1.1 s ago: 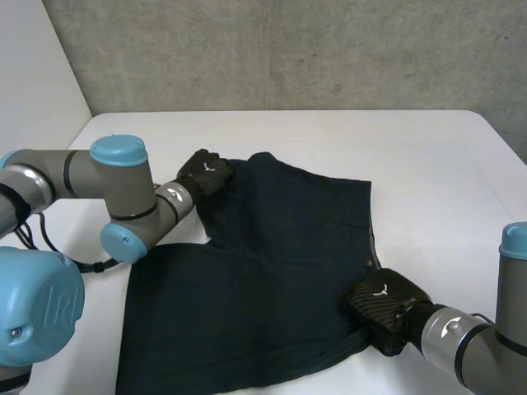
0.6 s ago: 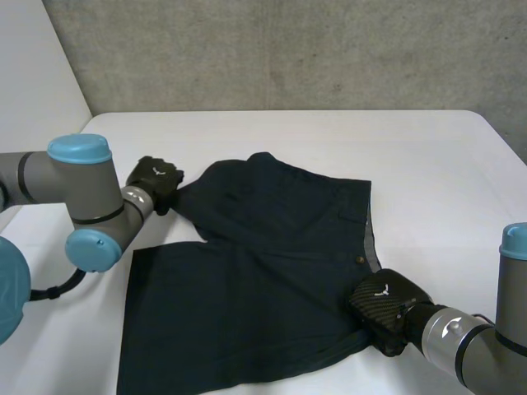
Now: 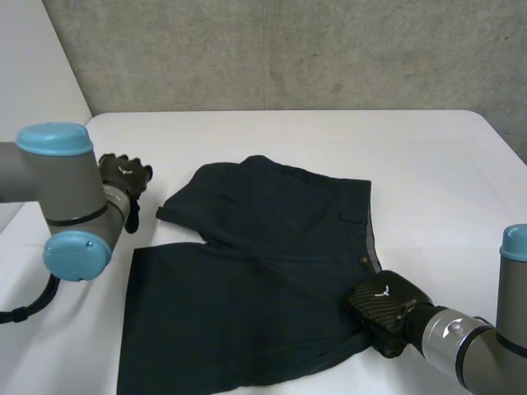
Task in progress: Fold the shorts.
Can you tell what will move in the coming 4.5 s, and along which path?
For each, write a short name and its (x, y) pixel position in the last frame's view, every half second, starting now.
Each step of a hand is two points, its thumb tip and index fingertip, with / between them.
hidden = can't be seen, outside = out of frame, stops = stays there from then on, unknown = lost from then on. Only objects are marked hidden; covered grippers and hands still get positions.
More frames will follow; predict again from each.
dark shorts: (245, 279) (249, 270) (256, 260) (262, 252) (269, 245) (276, 237) (276, 239) (331, 248) (263, 263) (271, 266)
left black-gloved robot hand: (132, 229)/(149, 172) (142, 349)/(170, 278) (139, 366)/(162, 314) (150, 316)/(169, 266) (165, 255)/(181, 202) (180, 194)/(194, 138) (180, 286)/(194, 214) (173, 281)/(186, 202) (176, 230)/(184, 149) (231, 282)/(235, 208)
right black-gloved robot hand: (371, 339)/(347, 305) (368, 310)/(348, 274) (369, 303)/(353, 264) (374, 273)/(359, 226) (380, 236)/(365, 179) (386, 200)/(371, 132) (373, 283)/(362, 249) (445, 250)/(433, 216) (231, 298)/(200, 262) (314, 266)/(287, 200)

